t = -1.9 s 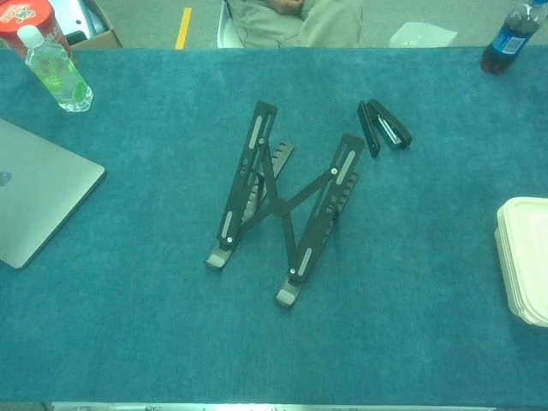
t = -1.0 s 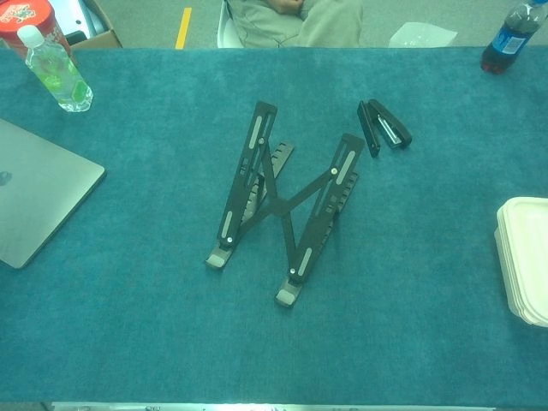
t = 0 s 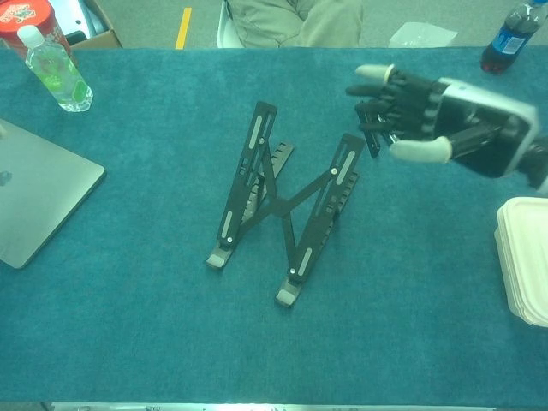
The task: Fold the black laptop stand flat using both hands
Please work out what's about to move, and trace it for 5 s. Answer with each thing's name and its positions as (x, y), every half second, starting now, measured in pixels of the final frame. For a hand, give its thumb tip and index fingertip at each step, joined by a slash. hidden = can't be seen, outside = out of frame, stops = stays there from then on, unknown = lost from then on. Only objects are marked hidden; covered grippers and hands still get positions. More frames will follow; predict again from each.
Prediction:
black laptop stand: (282, 204) (282, 204) (271, 212) (264, 218) (259, 223) (258, 224) (258, 224) (258, 225) (254, 230) stops
black smartphone: hidden hidden hidden hidden hidden hidden hidden hidden hidden (396, 2) (409, 23)
left robot hand: outside outside outside (86, 181)/(121, 148) (131, 185)/(163, 154) (188, 185)/(226, 160) (206, 187)/(246, 164) (196, 195)/(238, 179) (187, 206)/(232, 188) stops
right robot hand: (391, 149)/(357, 70) (353, 166)/(330, 100) (341, 182)/(301, 107) (324, 205)/(266, 116) (312, 223)/(241, 123) (306, 228)/(231, 125) (303, 226)/(231, 125) (303, 224)/(233, 125) (315, 225)/(245, 128) (342, 247)/(276, 154) (344, 271)/(287, 187)
human hand on the right: outside outside outside outside outside outside outside outside outside (390, 4)/(415, 18) (397, 25)/(423, 30)

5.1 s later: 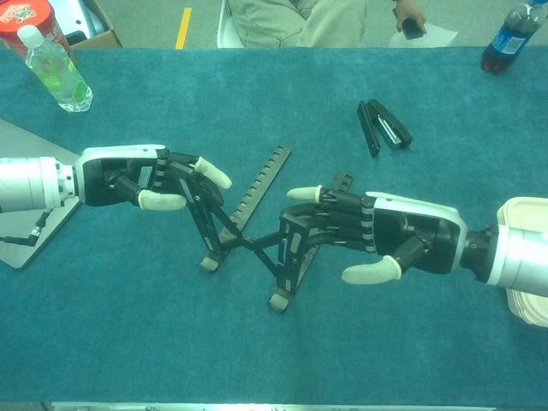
black laptop stand: (254, 230) (254, 230) (256, 230) (259, 227) (263, 222) (267, 219) (271, 215) (276, 221) stops
left robot hand: (185, 202)/(230, 186) (187, 200)/(231, 184) (189, 199)/(234, 183) (208, 199)/(251, 183) (242, 187)/(280, 171) (263, 172)/(298, 157) (262, 146)/(291, 136) (238, 112)/(265, 111) (214, 144)/(242, 135) (181, 178)/(218, 149) (148, 179)/(193, 134)
right robot hand: (343, 276)/(288, 193) (330, 289)/(277, 212) (333, 292)/(277, 213) (364, 246)/(304, 159) (405, 200)/(340, 105) (421, 191)/(351, 90) (430, 193)/(355, 89) (427, 190)/(354, 85) (419, 195)/(352, 93) (398, 228)/(344, 122) (393, 233)/(333, 140)
human hand on the left: outside outside outside outside outside outside (354, 0)/(370, 4) (355, 8)/(369, 21) (350, 4)/(364, 19) (348, 3)/(364, 17) (356, 0)/(373, 9)
human hand on the right: (399, 30)/(425, 33) (394, 36)/(420, 39) (393, 32)/(419, 30) outside outside outside (347, 1)/(342, 15) (350, 6)/(338, 24) (346, 3)/(330, 20) (342, 3)/(327, 17) (351, 0)/(338, 9)

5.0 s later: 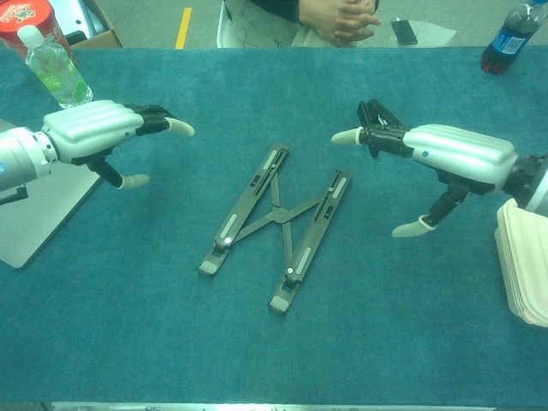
black laptop stand: (277, 223) (277, 223) (277, 223) (277, 223) (259, 219) (245, 217) stops
left robot hand: (148, 179)/(193, 134) (154, 194)/(200, 144) (149, 183)/(192, 133) (133, 177)/(176, 124) (123, 176)/(165, 123) (129, 183)/(171, 132) (153, 203)/(197, 155) (170, 206)/(212, 158) (174, 208)/(217, 157) (170, 207)/(214, 158) (173, 212)/(216, 162)
right robot hand: (393, 233)/(333, 140) (384, 214)/(325, 134) (374, 208)/(317, 140) (346, 206)/(288, 147) (318, 196)/(260, 136) (302, 190)/(247, 127) (303, 201)/(247, 138) (299, 202)/(242, 139) (297, 199)/(241, 135) (303, 201)/(247, 137) (300, 202)/(243, 139)
human hand on the left: (356, 0)/(373, 9) (353, 1)/(371, 12) (349, 2)/(366, 14) stops
human hand on the right: (351, 0)/(338, 9) (348, 1)/(333, 11) (344, 2)/(329, 13) stops

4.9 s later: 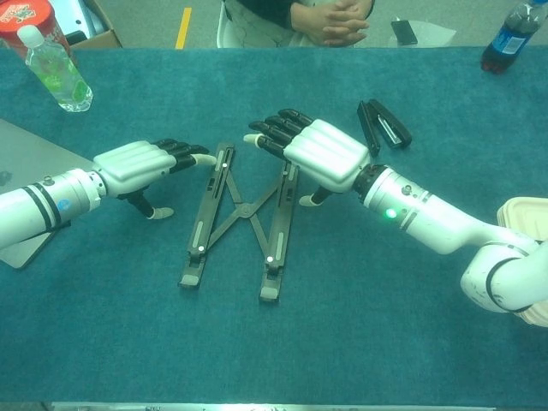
black laptop stand: (243, 218) (243, 218) (233, 220) (223, 220) stops
left robot hand: (173, 212)/(216, 162) (174, 213)/(217, 163) (176, 215)/(218, 164) (178, 216)/(222, 163) (183, 218)/(227, 165) (189, 220)/(235, 167) (176, 207)/(219, 155) (124, 169)/(161, 104) (78, 156)/(105, 82) (69, 155)/(93, 79) (69, 157)/(91, 81)
right robot hand: (301, 201)/(244, 139) (296, 204)/(240, 142) (285, 204)/(227, 142) (276, 202)/(218, 140) (267, 201)/(208, 138) (260, 201)/(202, 136) (263, 201)/(206, 135) (260, 198)/(198, 128) (253, 214)/(173, 165) (251, 222)/(164, 196) (256, 229)/(171, 208)

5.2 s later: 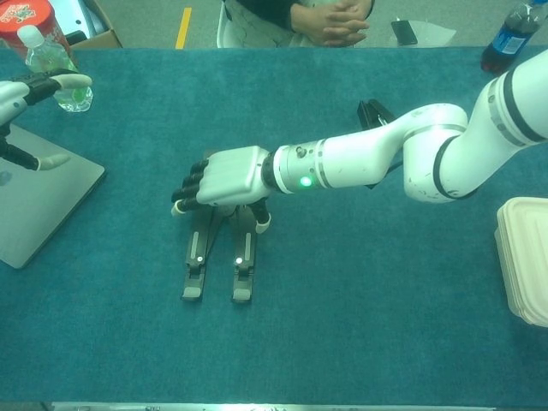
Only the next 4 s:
left robot hand: (68, 158)/(91, 82) (69, 158)/(91, 84) (72, 161)/(93, 86) (77, 161)/(99, 87) (81, 162)/(104, 88) (86, 162)/(110, 88) (77, 148)/(99, 70) (33, 136)/(42, 51) (0, 147)/(7, 71)
right robot hand: (259, 231)/(174, 213) (256, 235)/(170, 216) (253, 236)/(169, 213) (251, 232)/(172, 207) (250, 227)/(178, 201) (255, 226)/(174, 196) (286, 181)/(216, 121) (414, 119)/(392, 15) (542, 141)/(546, 30)
human hand on the left: (347, 3)/(363, 15) (347, 3)/(363, 15) (347, 3)/(363, 15) (347, 3)/(363, 15) (347, 3)/(363, 15) (347, 3)/(363, 15) (342, 3)/(358, 15) (319, 3)/(335, 14) (312, 2)/(328, 12)
human hand on the right: (342, 3)/(326, 15) (342, 3)/(326, 15) (342, 3)/(326, 15) (342, 3)/(326, 15) (342, 3)/(326, 15) (342, 3)/(326, 15) (337, 3)/(321, 15) (314, 2)/(301, 12) (307, 1)/(293, 11)

